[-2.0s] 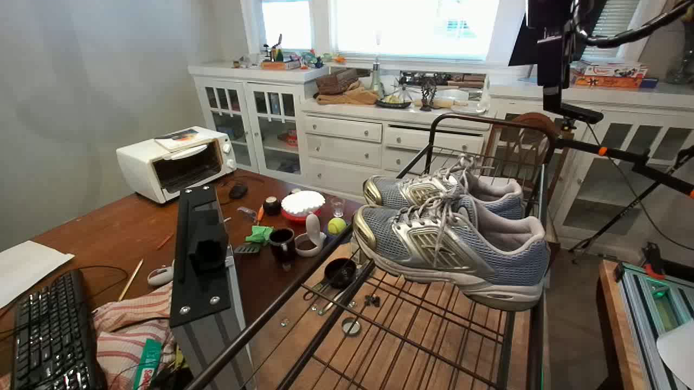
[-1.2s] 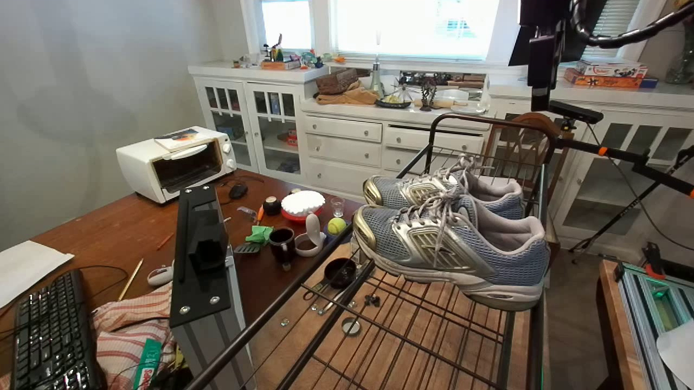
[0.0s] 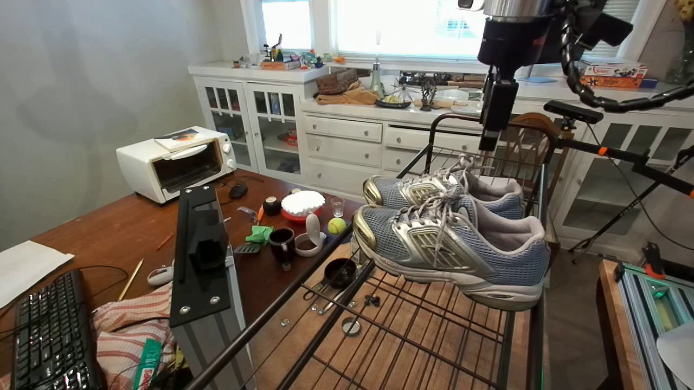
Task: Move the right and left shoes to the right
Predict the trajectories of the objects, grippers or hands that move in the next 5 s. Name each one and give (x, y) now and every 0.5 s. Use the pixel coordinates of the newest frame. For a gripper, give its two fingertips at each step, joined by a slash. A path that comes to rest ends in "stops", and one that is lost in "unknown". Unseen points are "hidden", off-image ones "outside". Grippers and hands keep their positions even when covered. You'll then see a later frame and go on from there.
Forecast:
blue and silver running shoe: (447, 198) (447, 198) (447, 198) (447, 198) (448, 197) (460, 188) (471, 178) (487, 160) (496, 148) (495, 145) (490, 152)
gripper: (485, 124)/(486, 149) (473, 138)/(478, 164) (456, 148)/(461, 176) (454, 160)/(459, 188) (450, 169)/(453, 194) (449, 179)/(451, 191) (467, 164)/(469, 173) (491, 131)/(495, 139) (505, 119)/(510, 127) (499, 122)/(504, 130) (495, 130)/(501, 137)

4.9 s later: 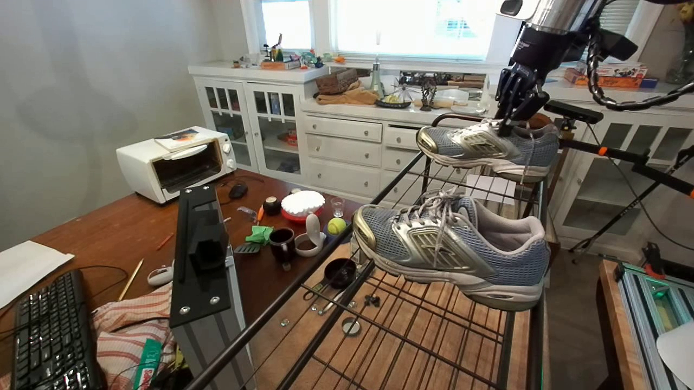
blue and silver running shoe: (491, 149) (486, 158) (486, 160) stops
blue and silver running shoe: (454, 249) (454, 249) (454, 249) (454, 249) (454, 249) (454, 249) (455, 249) (463, 247) (471, 245) (480, 230) (483, 225)
gripper: (497, 128)/(502, 135) (492, 135)/(497, 142) (487, 125)/(502, 144) (482, 119)/(495, 141) (467, 130)/(473, 157) (440, 149)/(443, 179) (430, 175)/(428, 209) (433, 200)/(430, 232) (450, 212)/(447, 229) (457, 196)/(455, 209) (485, 147)/(482, 158)

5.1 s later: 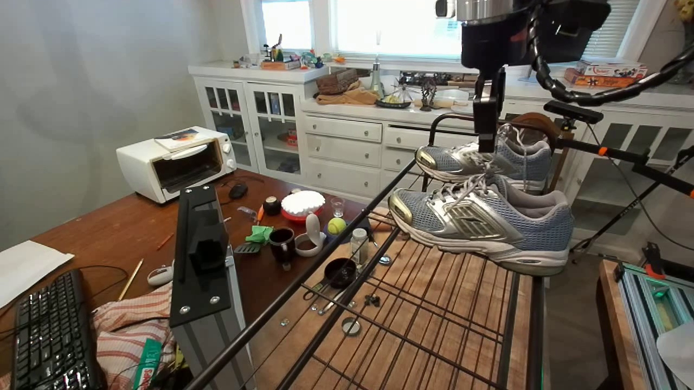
blue and silver running shoe: (484, 224) (484, 224) (484, 224) (484, 224) (484, 223) (487, 213) (490, 188) (491, 180) (494, 186) (486, 192) (486, 192)
gripper: (489, 140)/(486, 150) (493, 136)/(489, 154) (493, 150)/(491, 180) (476, 174)/(481, 207) (478, 191)/(482, 214) (479, 185)/(480, 197) (484, 162)/(484, 173) (486, 155)/(487, 165) (488, 159)/(491, 170) (488, 138)/(495, 164) (503, 120)/(505, 144)

